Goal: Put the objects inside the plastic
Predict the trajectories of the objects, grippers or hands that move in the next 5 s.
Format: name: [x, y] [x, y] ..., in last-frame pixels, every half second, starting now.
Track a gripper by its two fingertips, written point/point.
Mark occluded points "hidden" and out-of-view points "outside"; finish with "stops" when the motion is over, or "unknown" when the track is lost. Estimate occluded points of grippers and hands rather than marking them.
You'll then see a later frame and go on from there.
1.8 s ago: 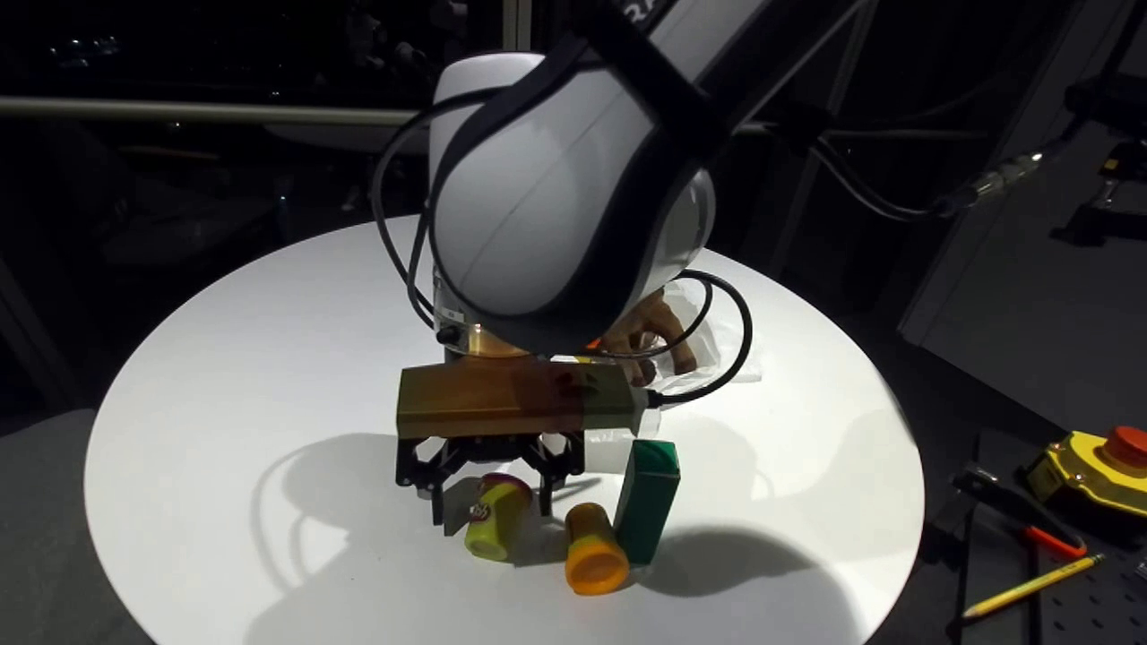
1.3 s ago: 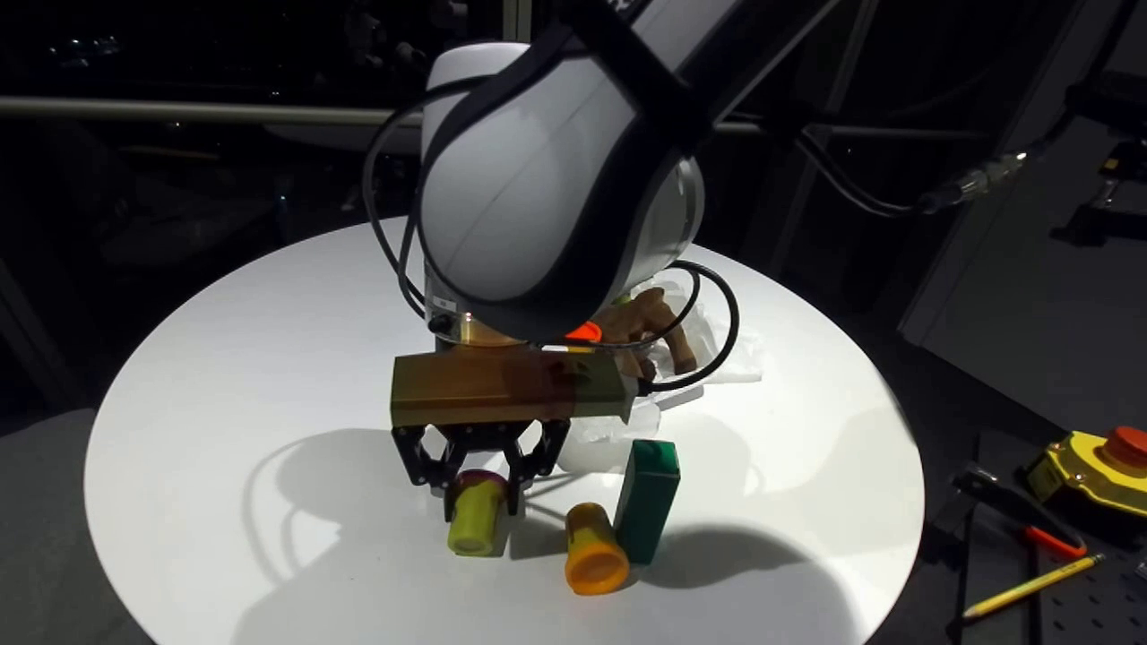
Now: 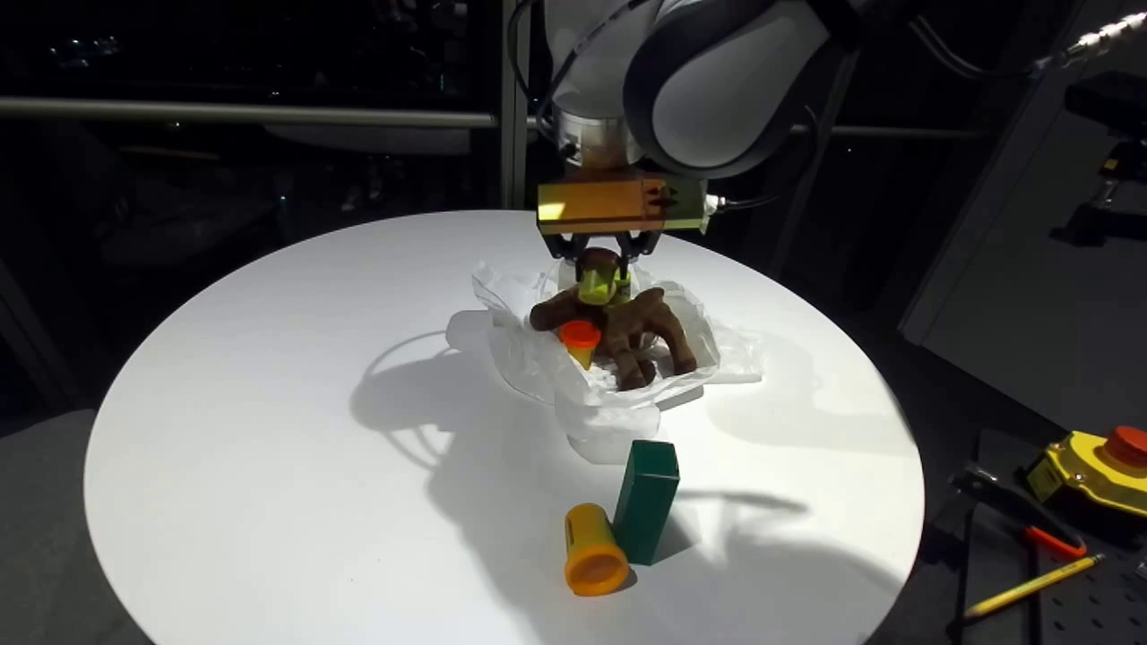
yellow tub with purple lid: [600, 278] [609, 326] hidden hidden hidden [607, 371] stops
gripper: [620, 273]/[582, 275] [629, 320]/[591, 328] [624, 342]/[587, 355] [626, 334]/[590, 348] [634, 321]/[568, 343] [632, 276]/[561, 292] [607, 242]/[526, 253] [587, 286]/[501, 306] [591, 290]/[508, 315] [597, 248]/[530, 284] [610, 288]/[556, 342]

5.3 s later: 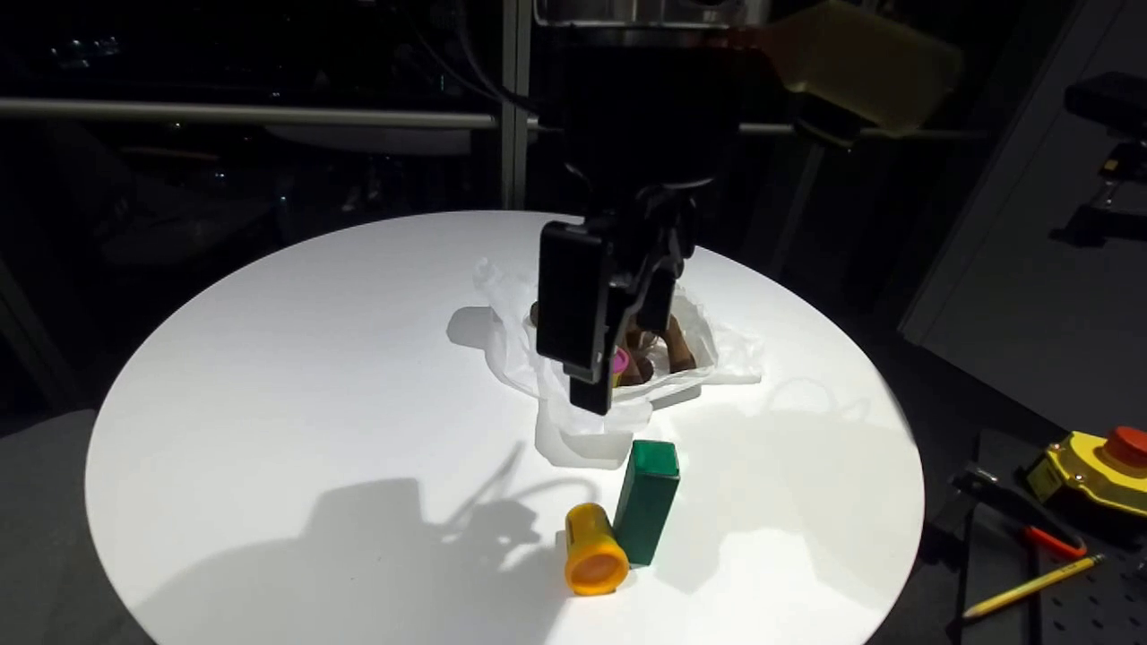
green box: [647, 502] [647, 502] [647, 502] [647, 502] [647, 502] [647, 502] [647, 502] [641, 494] [634, 387] [655, 279] [694, 286]
yellow tub with orange lid: [595, 550] [595, 550] [595, 550] [595, 550] [595, 550] [595, 550] [595, 550] [590, 551] [616, 546] [637, 542] [613, 548]
gripper: [646, 324]/[591, 396] [706, 384]/[668, 490] [696, 352]/[692, 433] [682, 373]/[699, 451] [680, 406]/[689, 488] [672, 431]/[679, 518] [657, 441]/[658, 513] [646, 458]/[642, 491] [627, 344]/[611, 368] [666, 236]/[645, 254] [711, 258]/[689, 276]

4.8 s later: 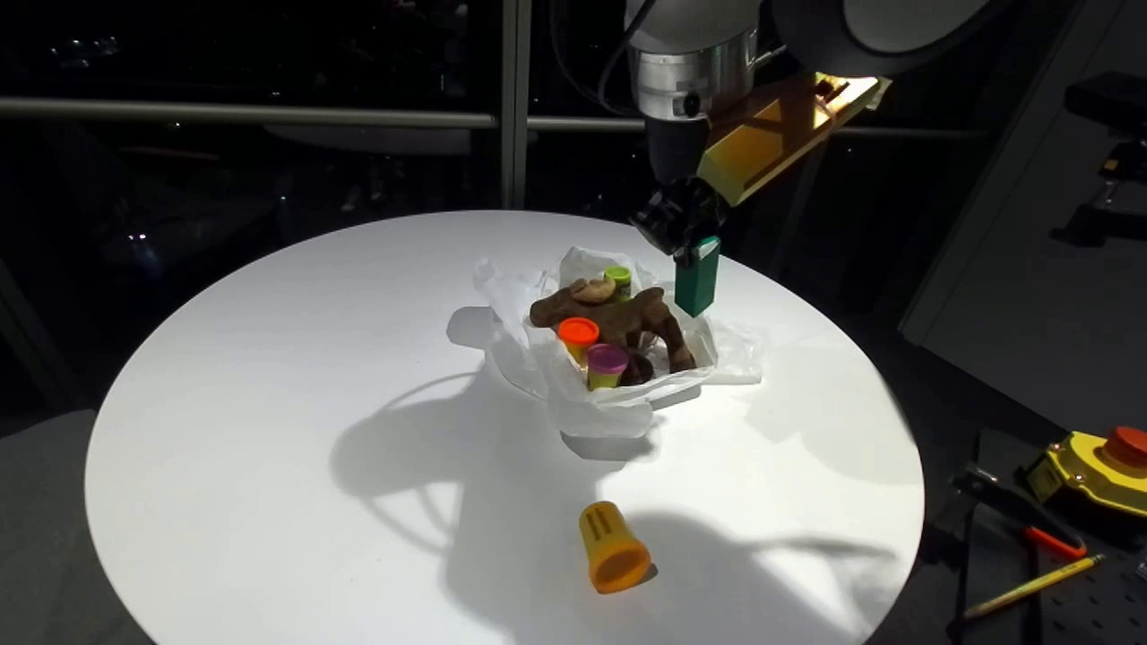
green box: [697, 276] [689, 301] [675, 319] [660, 336] [659, 326] stops
gripper: [706, 243]/[684, 261] [699, 270]/[675, 285] [666, 278]/[641, 290] [669, 306]/[644, 318] [670, 292]/[647, 305] [669, 280]/[641, 296] [682, 256]/[624, 291] [633, 243]/[567, 274] [544, 287]/[460, 320] [558, 381]/[465, 408] [616, 427]/[510, 446]

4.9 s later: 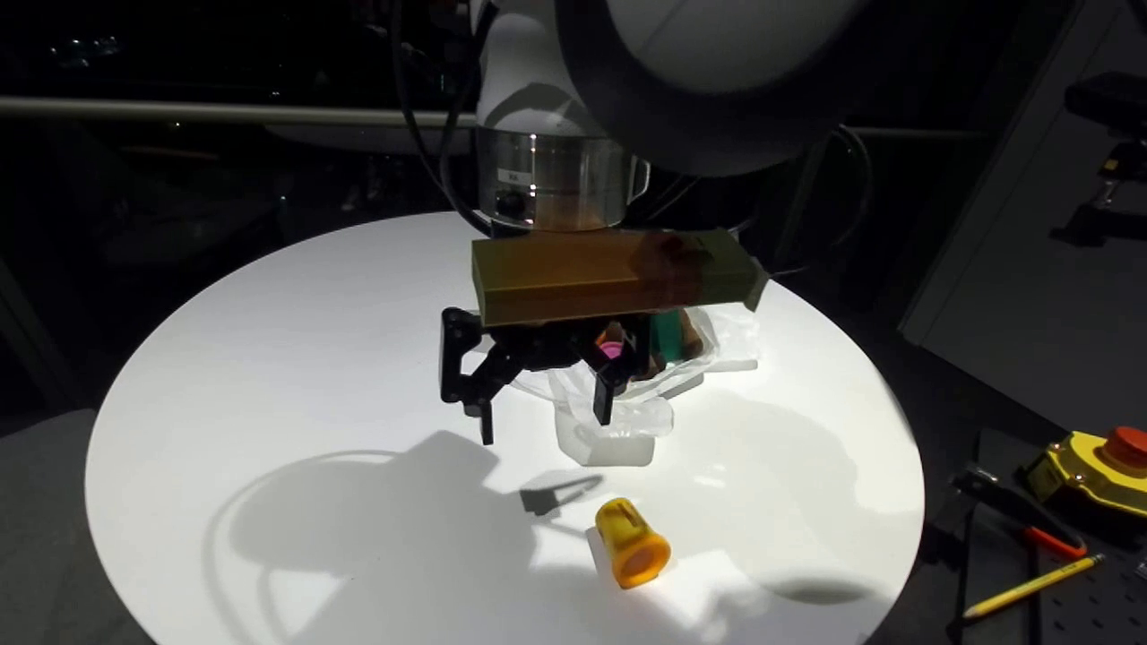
yellow tub with orange lid: [631, 543] [616, 548] [628, 545] [624, 546] [622, 546] [623, 507] [624, 468] [627, 314] [631, 303] [636, 328] [640, 346]
gripper: [597, 416]/[492, 435] [662, 462]/[560, 483] [682, 491]/[586, 523] [677, 501]/[592, 542] [667, 524]/[590, 574] [643, 554]/[601, 583] [640, 474]/[601, 492] [644, 301]/[608, 308] [636, 291]/[602, 298] [644, 281]/[587, 297] [642, 248]/[576, 260]

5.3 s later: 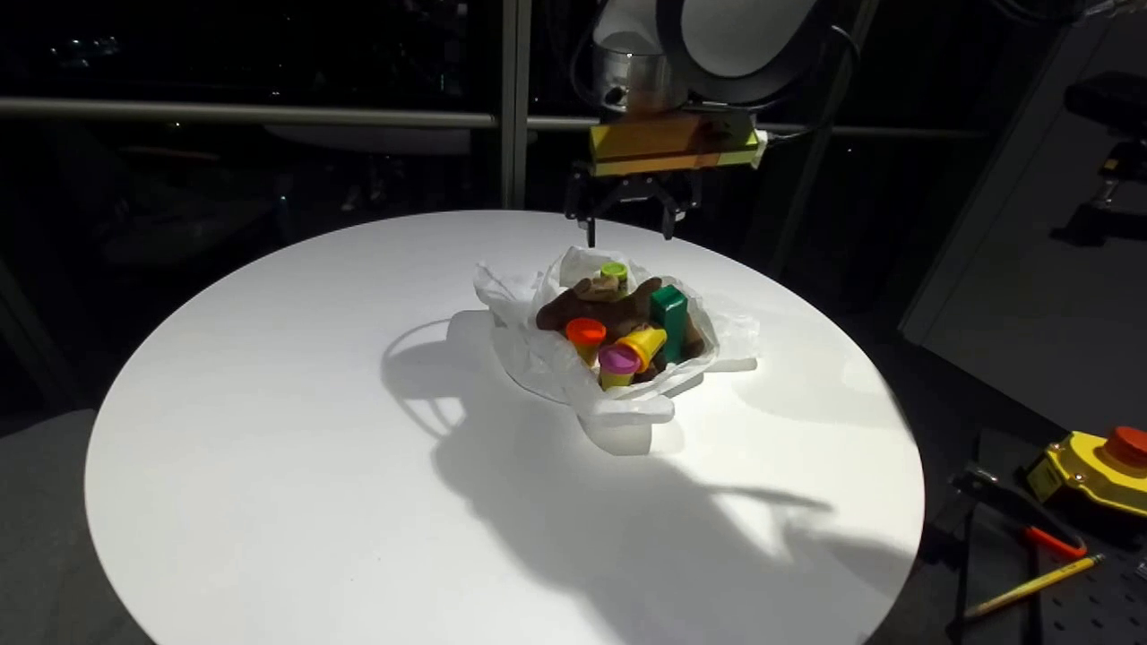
gripper: [664, 234]/[594, 242] [761, 265]/[688, 268] [790, 281]/[721, 274] [786, 311]/[721, 298] [801, 351]/[734, 331] [820, 358]/[755, 328] [821, 360]/[761, 326] [801, 361]/[743, 328] [780, 364]/[725, 332] [762, 369]/[717, 342] [747, 355]/[733, 345]

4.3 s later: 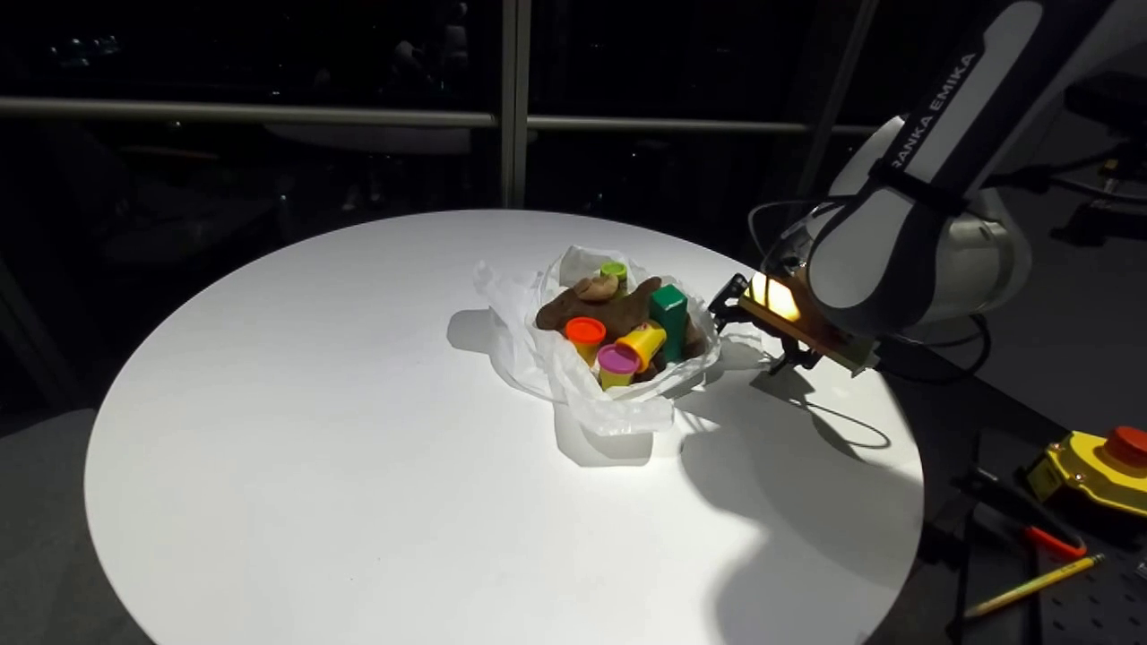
white plastic bag: [615, 342] [615, 342] [615, 342] [615, 342] [617, 340] [607, 334] [598, 312] [601, 316] [609, 331] stops
gripper: [770, 371]/[716, 339] [755, 363]/[726, 345] [744, 340]/[743, 340] [774, 326]/[773, 326] [777, 299]/[776, 298] [706, 223]/[705, 223] [641, 112]/[640, 112] [586, 10]/[539, 12] [550, 36]/[460, 43] [521, 150]/[443, 159] [530, 210]/[459, 220]

